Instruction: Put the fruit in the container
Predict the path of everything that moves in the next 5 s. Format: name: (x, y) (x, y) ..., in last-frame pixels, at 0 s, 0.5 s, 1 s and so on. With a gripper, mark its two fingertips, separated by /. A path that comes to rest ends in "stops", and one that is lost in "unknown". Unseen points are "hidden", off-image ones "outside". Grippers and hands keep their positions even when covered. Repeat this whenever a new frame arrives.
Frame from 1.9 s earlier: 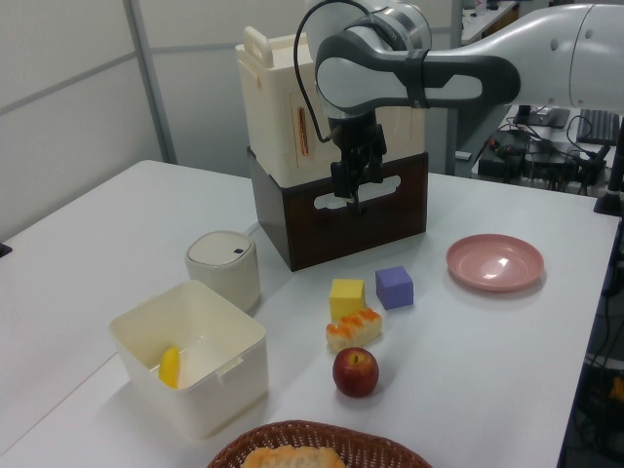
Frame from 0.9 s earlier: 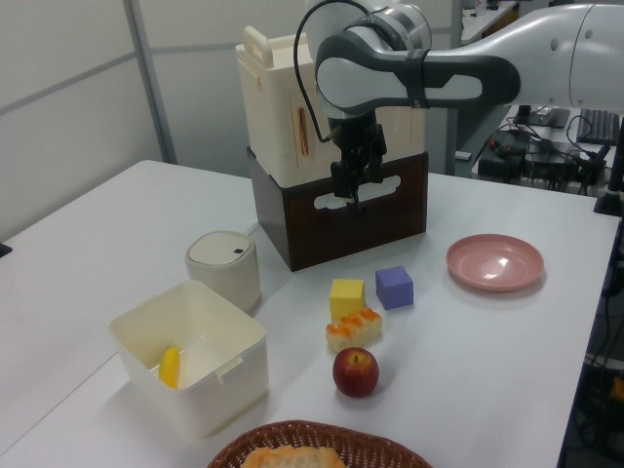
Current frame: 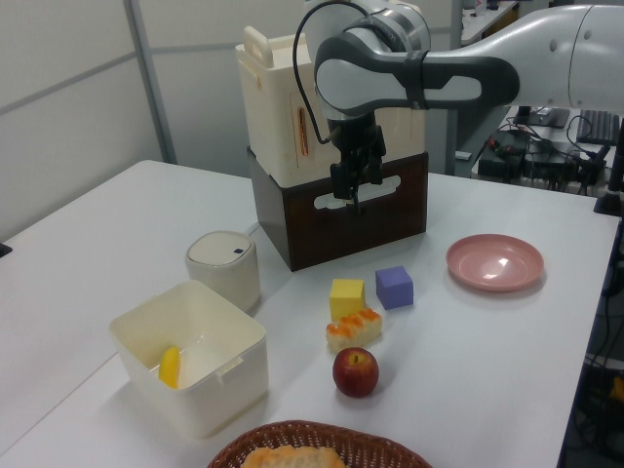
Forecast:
gripper: (377, 185)/(356, 212) (377, 185)/(356, 212) (377, 185)/(356, 213) (377, 186)/(356, 213) (376, 186)/(356, 214) (376, 186)/(356, 214) (369, 193)/(351, 222) stops

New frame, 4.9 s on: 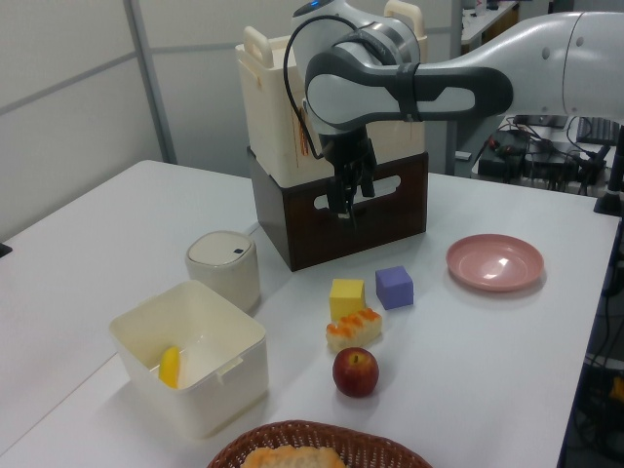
red apple: (356, 372) (356, 372) (356, 372) (356, 372) (356, 372) (356, 372) (356, 372) (355, 373) (339, 355) (293, 311) (234, 302)
gripper: (369, 198)/(351, 226) (369, 197)/(351, 226) (369, 197)/(351, 226) (368, 198)/(351, 226) (363, 229)/(350, 259) (379, 284)/(371, 317) (373, 326)/(368, 360) (365, 353)/(361, 388) (354, 353)/(351, 382) (310, 296)/(296, 324) (242, 282)/(213, 302)

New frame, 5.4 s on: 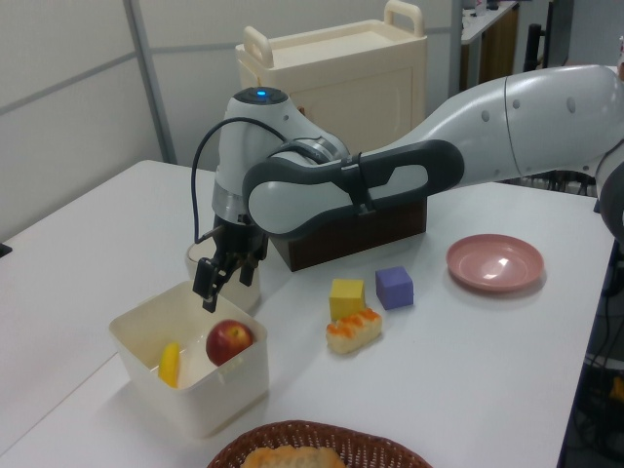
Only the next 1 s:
yellow banana: (170, 369) (199, 366) (199, 366)
gripper: (245, 285)/(211, 309) (299, 266)/(272, 298) (339, 223)/(314, 251)

